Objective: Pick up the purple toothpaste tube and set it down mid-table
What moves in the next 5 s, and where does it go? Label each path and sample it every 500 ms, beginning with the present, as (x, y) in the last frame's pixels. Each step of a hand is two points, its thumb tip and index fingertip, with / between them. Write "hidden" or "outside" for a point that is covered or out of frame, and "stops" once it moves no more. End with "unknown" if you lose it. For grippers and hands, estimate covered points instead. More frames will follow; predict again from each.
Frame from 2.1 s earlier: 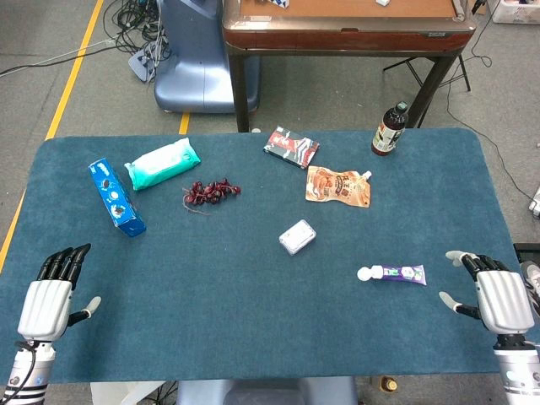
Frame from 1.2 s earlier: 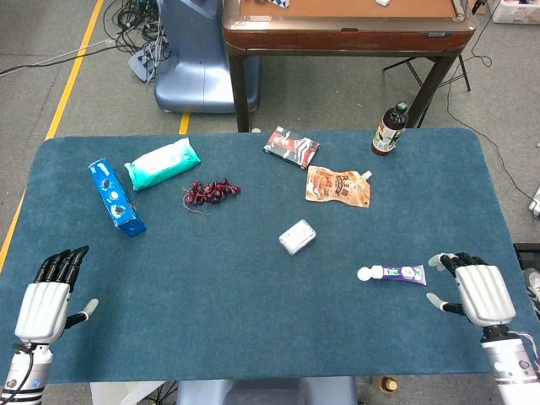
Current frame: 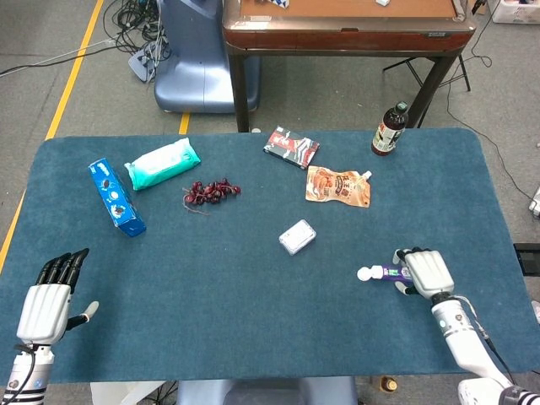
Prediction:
purple toothpaste tube: (395, 273) (395, 273) (394, 272) (386, 267) (360, 261) (326, 261) (290, 263) (265, 267) (244, 266) (236, 263) (232, 264)
left robot hand: (97, 303)/(88, 249) (96, 302)/(86, 248) (94, 302)/(84, 249) (100, 297)/(94, 243) (130, 281)/(129, 225) (145, 281)/(146, 224) (162, 286)/(174, 239) (182, 273)/(183, 220) (193, 271)/(184, 218) (196, 272)/(185, 219) (197, 269)/(187, 214)
right robot hand: (397, 283)/(395, 262) (394, 282)/(392, 262) (394, 278)/(393, 262) (386, 273)/(384, 259) (360, 267)/(358, 252) (327, 267)/(323, 251) (293, 270)/(289, 253) (267, 274)/(262, 257) (246, 273)/(242, 257) (239, 270)/(236, 254) (235, 271)/(232, 255)

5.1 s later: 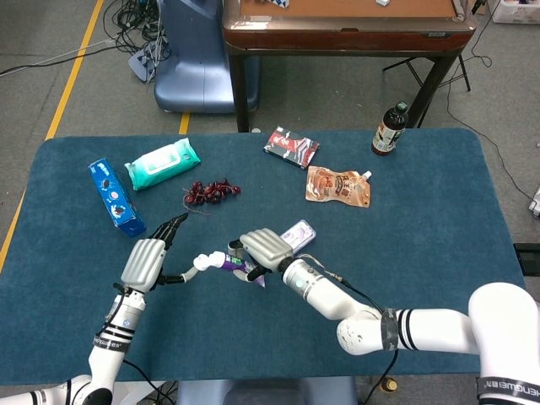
purple toothpaste tube: (231, 264) (230, 267) (233, 268) (249, 265) (253, 271) (229, 281) (204, 285) (195, 281) (189, 279) stops
left robot hand: (197, 268)/(187, 213) (200, 262)/(191, 212) (196, 263)/(190, 213) (184, 266)/(173, 213) (164, 249)/(159, 206) (160, 238)/(164, 200) (172, 240)/(177, 200) (186, 248)/(190, 208) (195, 252)/(200, 211) stops
right robot hand: (235, 272)/(231, 255) (231, 274)/(227, 257) (232, 275)/(228, 258) (249, 273)/(245, 256) (253, 278)/(249, 261) (229, 288)/(227, 270) (205, 293)/(205, 274) (193, 289)/(194, 269) (186, 286)/(188, 266) stops

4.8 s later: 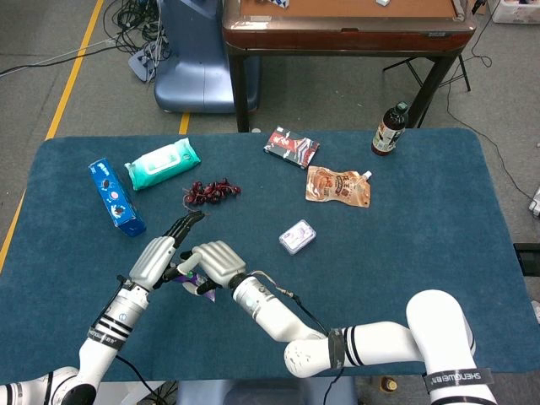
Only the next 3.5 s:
purple toothpaste tube: (188, 278) (193, 279) (217, 278) (235, 277) (236, 285) (237, 289) stops
left robot hand: (200, 255)/(204, 213) (193, 251)/(197, 213) (172, 244)/(172, 206) (164, 243)/(163, 205) (161, 244)/(160, 205) (142, 248)/(133, 203) (110, 267)/(94, 210) (100, 283)/(87, 225)
right robot hand: (184, 284)/(186, 265) (190, 285)/(192, 267) (217, 284)/(211, 267) (237, 284)/(226, 268) (246, 290)/(220, 256) (281, 272)/(260, 233) (358, 252)/(355, 226) (405, 262)/(407, 239)

